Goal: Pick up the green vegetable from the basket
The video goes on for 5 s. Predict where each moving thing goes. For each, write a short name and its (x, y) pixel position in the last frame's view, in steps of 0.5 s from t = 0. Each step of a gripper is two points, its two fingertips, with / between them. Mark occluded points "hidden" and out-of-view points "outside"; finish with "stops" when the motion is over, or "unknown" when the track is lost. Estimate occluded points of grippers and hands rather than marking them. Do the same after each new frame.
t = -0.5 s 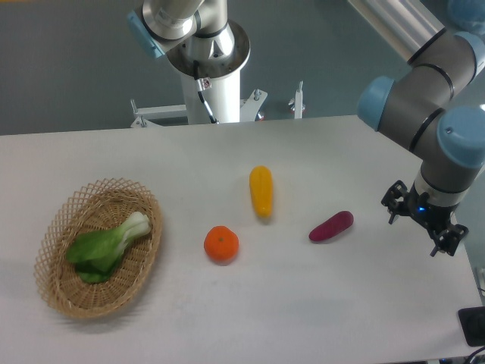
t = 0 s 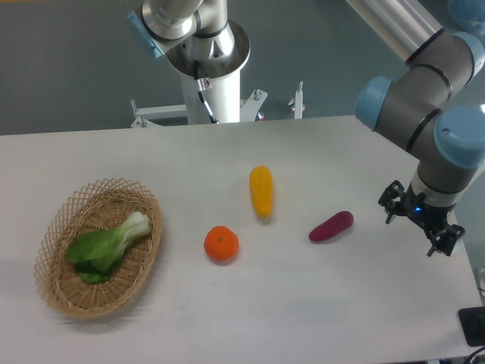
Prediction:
gripper: (431, 251)/(392, 221) (415, 257)/(373, 232) (365, 268)/(323, 245) (260, 270)/(223, 244) (191, 251)/(157, 225) (148, 237)/(116, 213) (138, 243)/(106, 221) (140, 246)/(109, 224) (137, 248)/(109, 229) (122, 239)/(113, 234) (121, 237)/(112, 231)

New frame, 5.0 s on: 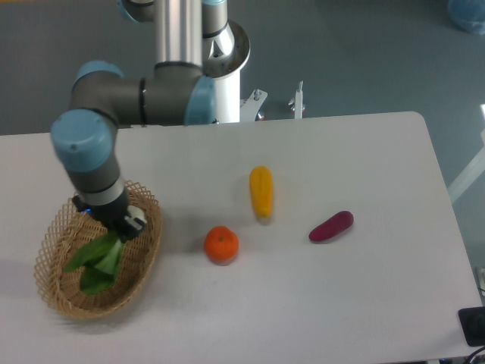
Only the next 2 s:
green bok choy: (105, 252) (195, 259) (286, 267) (349, 270) (378, 267)
gripper: (121, 237)/(112, 231) (209, 251)/(198, 247) (295, 253)/(284, 248) (381, 257)/(369, 251) (409, 253)/(398, 246)

